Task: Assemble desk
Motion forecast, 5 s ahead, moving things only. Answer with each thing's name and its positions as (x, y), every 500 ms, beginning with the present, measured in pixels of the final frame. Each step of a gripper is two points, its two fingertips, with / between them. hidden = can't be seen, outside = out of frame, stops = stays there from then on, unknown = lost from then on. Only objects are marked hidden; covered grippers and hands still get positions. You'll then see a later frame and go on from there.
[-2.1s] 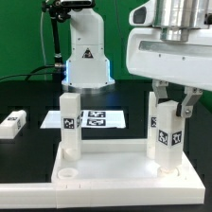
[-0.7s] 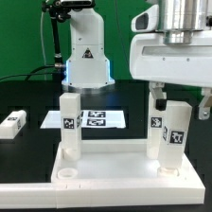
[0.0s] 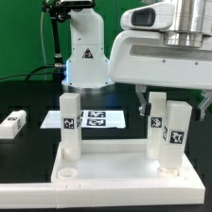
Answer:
white desk leg: (174, 138) (170, 136) (171, 137) (171, 138) stops
gripper: (151, 115)/(194, 119) (163, 117)/(182, 119) (162, 117)/(180, 120) (156, 119)/(166, 123) (159, 118)/(164, 122) (158, 114)/(187, 124) (154, 114)/(194, 121) (152, 118)/(196, 120) (148, 118)/(192, 118) (151, 124)/(195, 121) (151, 120)/(194, 118)

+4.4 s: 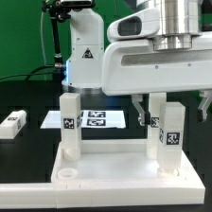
gripper: (151, 124)/(195, 121) (149, 123)/(192, 120) (150, 123)/(192, 121) (160, 122)/(179, 123) (159, 121)/(173, 125) (169, 120)/(173, 126) (159, 119)/(191, 128) (156, 119)/(198, 123) (160, 123)/(186, 124) (162, 122)/(181, 125) (157, 123)/(168, 127)

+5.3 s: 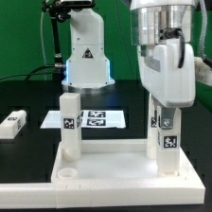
gripper: (162, 122)/(166, 127) (163, 117)/(178, 126) (157, 119)/(195, 127) (148, 123)/(192, 125) (157, 124)/(182, 125) (159, 124)/(176, 127) (162, 124)/(170, 129) (173, 123)/(173, 129) (175, 121)/(189, 133) (176, 120)/(205, 130) (144, 124)/(187, 129)

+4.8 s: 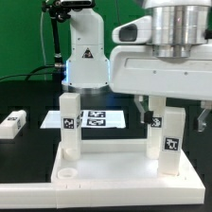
white desk leg: (171, 143) (169, 142) (169, 142) (172, 143) (172, 144) (172, 144) (172, 144) (168, 144) (167, 144) (170, 144) (171, 144)
gripper: (154, 123)/(195, 129) (148, 125)/(183, 129) (156, 126)/(173, 129) (161, 125)/(165, 130) (163, 123)/(163, 131) (157, 123)/(185, 134) (149, 125)/(190, 132) (152, 126)/(187, 131) (162, 127)/(178, 131) (170, 128)/(177, 132) (180, 128)/(179, 132)

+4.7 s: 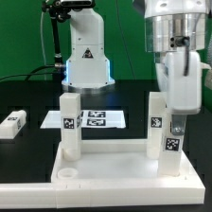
white desk leg: (172, 144) (171, 144) (170, 144) (169, 144) (166, 144) (163, 143) (162, 143) (159, 144) (157, 144) stops
white desk top with attached legs: (116, 163) (116, 163) (116, 163) (116, 163) (114, 162) (113, 161) (113, 160) (111, 160) (110, 159) stops
gripper: (177, 128)/(178, 133) (180, 128)/(179, 132) (174, 124)/(198, 131) (156, 125)/(193, 129) (144, 127)/(180, 129) (152, 127)/(169, 129) (153, 126)/(164, 130) (160, 125)/(159, 130) (153, 125)/(150, 130) (156, 110)/(151, 119) (149, 99)/(146, 106)

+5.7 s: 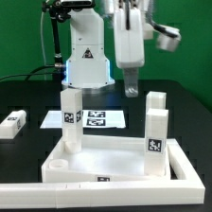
gripper: (131, 89)/(132, 95) (87, 67)/(102, 65) (76, 71)/(102, 68) (23, 78)/(56, 74) outside/(20, 99) outside/(23, 103) outside/(16, 109) outside/(13, 111) outside/(11, 113) outside/(23, 120) outside/(21, 122)

